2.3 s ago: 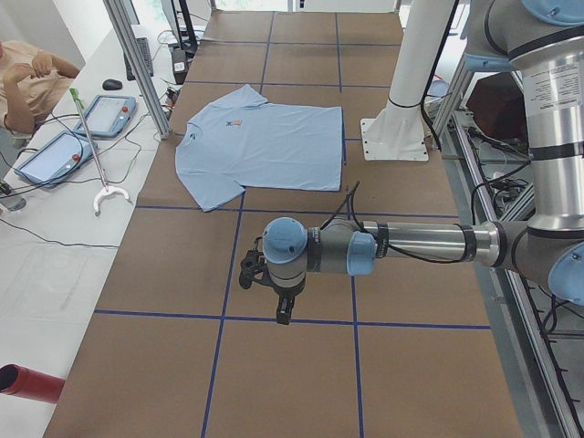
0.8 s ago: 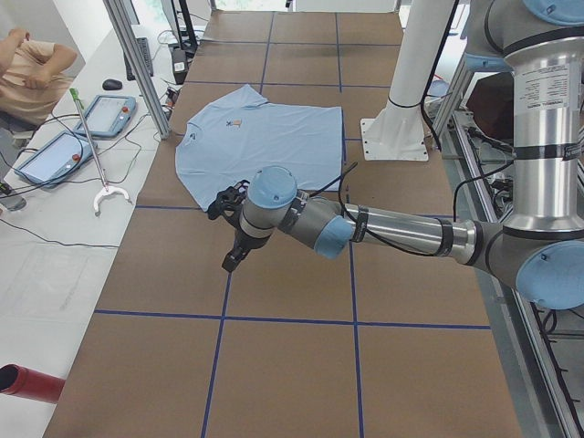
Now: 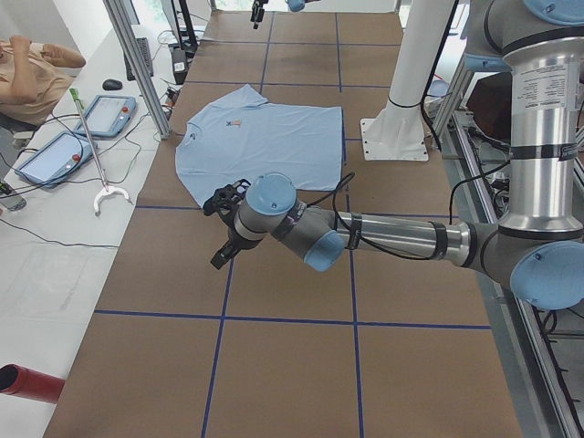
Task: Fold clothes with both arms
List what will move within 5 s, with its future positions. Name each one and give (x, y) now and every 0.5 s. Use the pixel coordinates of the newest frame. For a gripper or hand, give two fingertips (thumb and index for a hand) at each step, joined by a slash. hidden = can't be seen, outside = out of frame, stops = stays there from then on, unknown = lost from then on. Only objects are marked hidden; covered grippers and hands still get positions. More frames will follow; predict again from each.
hand on the left: (16, 39)/(10, 41) (24, 60)/(29, 64) (26, 66)/(32, 71) (27, 69)/(32, 73) (27, 67)/(33, 71) (27, 67)/(33, 71) (27, 66)/(34, 71) (28, 66)/(35, 71) (37, 72)/(45, 78) (40, 73)/(47, 76) (31, 66)/(36, 66)
hand on the right: (36, 48)/(27, 49) (31, 61)/(30, 69) (31, 60)/(31, 69) (32, 58)/(32, 67) (34, 58)/(35, 68) (33, 59)/(34, 68) (32, 60)/(33, 69) (31, 60)/(32, 69) (28, 59)/(30, 68) (26, 56)/(28, 65) (24, 51)/(25, 60)
robot's left gripper: (220, 263)/(244, 241) (219, 261)/(244, 240) (220, 261)/(244, 240) (220, 261)/(244, 240) (220, 262)/(244, 240) (220, 261)/(244, 240) (220, 262)/(244, 240) (220, 262)/(244, 241) (220, 263)/(244, 241) (208, 240)/(232, 219) (193, 220)/(212, 198)
robot's right gripper: (255, 31)/(252, 24) (237, 70)/(239, 63) (241, 86)/(243, 80) (245, 88)/(246, 83) (246, 87)/(246, 86) (239, 87)/(239, 87) (233, 99)/(233, 99) (237, 109)/(237, 108) (237, 113)/(239, 108) (226, 94)/(229, 83) (227, 51)/(228, 43)

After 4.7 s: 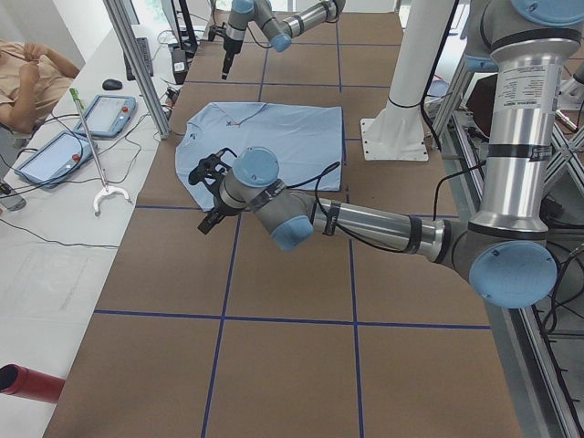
hand on the left: (33, 67)/(38, 66) (30, 65)/(35, 66) (26, 64)/(32, 66) stops
robot's left gripper: (206, 228)/(228, 206) (187, 218)/(205, 196) (192, 211)/(202, 191) (204, 208)/(208, 196) (207, 211)/(210, 201) (208, 211)/(211, 204) (207, 208)/(208, 205) (208, 190)/(208, 189) (220, 163)/(220, 163) (222, 160)/(222, 160) (222, 158)/(224, 147)
robot's right gripper: (224, 81)/(227, 71) (230, 37)/(230, 30) (244, 20)/(244, 14) (248, 20)/(248, 14) stops

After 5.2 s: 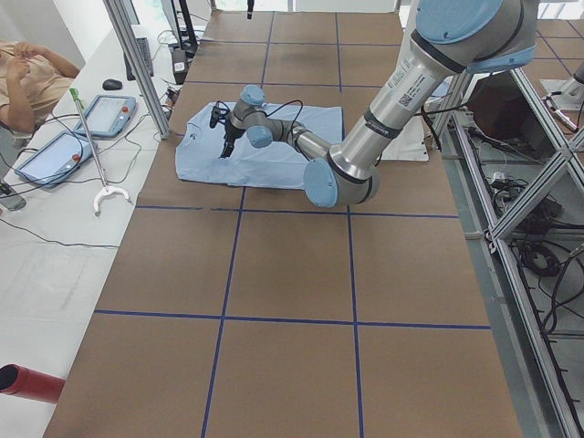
robot's left gripper: (223, 156)/(226, 140) (227, 149)/(230, 132) (240, 148)/(244, 129) (262, 154)/(266, 134) (290, 167)/(293, 146) (307, 182)/(308, 162) (327, 188)/(325, 176) (338, 191)/(335, 180) (338, 189)/(336, 181) stops
robot's right gripper: (249, 20)/(249, 14) (249, 20)/(250, 13) (258, 26)/(260, 20) (280, 44)/(284, 39) (305, 67)/(310, 62) (322, 83)/(327, 80) (325, 87)/(331, 83) (326, 88)/(332, 85) stops

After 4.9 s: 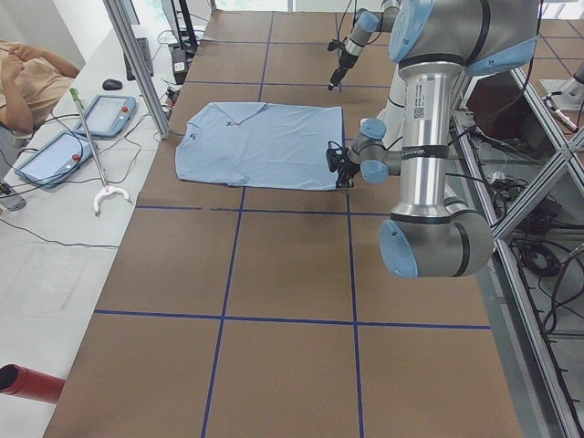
light blue T-shirt: (261, 146) (261, 146) (261, 145) (261, 145) (261, 145) (261, 145) (261, 145) (260, 144) (260, 143) (270, 138) (280, 135)
robot's left gripper: (337, 187)/(337, 184) (337, 183)/(337, 183) (337, 179)/(337, 179) (337, 177)/(336, 177) (336, 177)/(336, 177) (336, 177)/(336, 177) (336, 177)/(336, 177) (336, 177)/(336, 177) (337, 164)/(337, 164) (350, 131)/(350, 131) (346, 126)/(346, 126)
robot's right gripper: (329, 91)/(334, 87) (330, 95)/(336, 92) (334, 105)/(340, 100) (337, 109)/(342, 104) (336, 109)/(340, 105) (336, 109)/(340, 105) (336, 111)/(339, 108) (336, 110)/(336, 109) (330, 100)/(330, 100) (345, 70)/(346, 69) (342, 58)/(342, 58)

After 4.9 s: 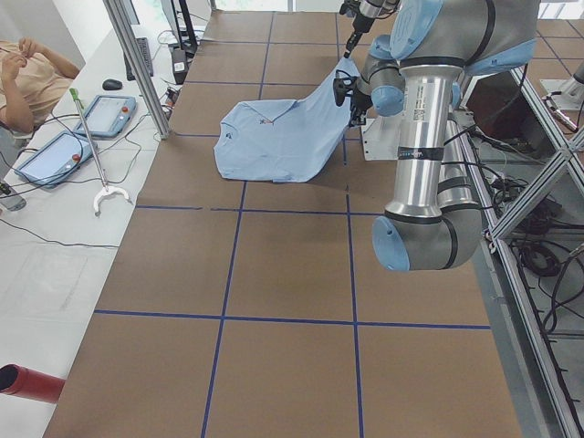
light blue T-shirt: (281, 135) (272, 138) (265, 138) (259, 139) stops
hand on the left: (20, 58)/(26, 62) (26, 58)/(34, 61) (23, 55)/(30, 57) (19, 52)/(26, 52) (20, 53)/(26, 54) (21, 53)/(27, 56) (18, 48)/(23, 49) (11, 36)/(15, 35) (6, 28)/(8, 26) (3, 32)/(5, 28) (3, 34)/(4, 30)
hand on the right: (20, 47)/(22, 56) (16, 47)/(14, 53) (16, 47)/(13, 52) (16, 47)/(12, 51) (23, 52)/(24, 59) (31, 57)/(36, 67) (34, 60)/(42, 71) stops
robot's left gripper: (349, 126)/(349, 126) (304, 126)/(304, 126) (252, 138)/(252, 138) (226, 151)/(226, 151) (218, 163)/(218, 163) (220, 170)/(220, 170) (223, 175)/(226, 166) (240, 177)/(246, 160) (275, 185)/(280, 168) (290, 182)/(292, 174) (291, 182)/(292, 176)
robot's right gripper: (344, 58)/(344, 58) (315, 56)/(315, 56) (278, 68)/(278, 68) (255, 77)/(255, 77) (245, 91)/(245, 91) (244, 96)/(244, 96) (239, 98)/(245, 92) (238, 95)/(247, 86) stops

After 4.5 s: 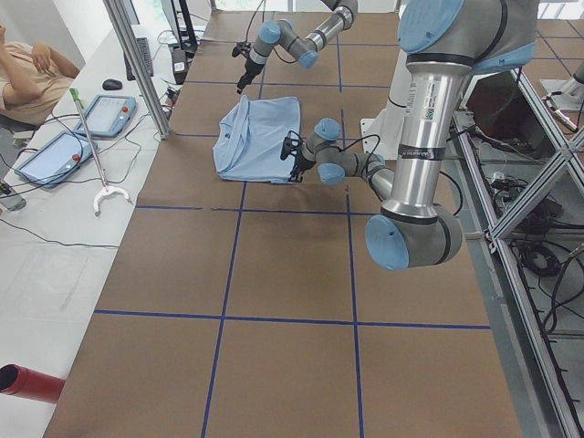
light blue T-shirt: (258, 141) (258, 141) (258, 141) (256, 142) (249, 149) (240, 154) (231, 159) stops
hand on the left: (3, 32)/(5, 28) (3, 34)/(4, 30) (3, 36)/(3, 31) (3, 37)/(3, 32) (3, 38)/(3, 32) (3, 39)/(3, 34) (4, 41)/(4, 35) (14, 48)/(17, 46) (30, 59)/(36, 60) (30, 62)/(37, 64) (25, 64)/(31, 66)
hand on the right: (33, 59)/(40, 71) (33, 59)/(40, 71) (33, 59)/(40, 71) (33, 58)/(40, 70) (33, 58)/(40, 70) (33, 58)/(41, 70) (34, 58)/(41, 70) (30, 55)/(35, 65) (23, 50)/(26, 58) (24, 49)/(28, 57) (26, 50)/(31, 59)
robot's left gripper: (290, 182)/(292, 174) (291, 183)/(292, 177) (291, 181)/(292, 177) (286, 180)/(286, 180) (247, 191)/(247, 191) (196, 191)/(196, 191) (178, 191)/(179, 190) (185, 186)/(193, 176) (186, 185)/(198, 171) (188, 186)/(200, 171) (195, 186)/(207, 171)
robot's right gripper: (239, 94)/(248, 85) (239, 94)/(248, 85) (240, 94)/(248, 85) (239, 94)/(248, 85) (239, 94)/(248, 85) (239, 93)/(248, 85) (239, 93)/(247, 86) (242, 102)/(248, 96) (242, 106)/(247, 101) (245, 115)/(249, 104) (248, 121)/(250, 115)

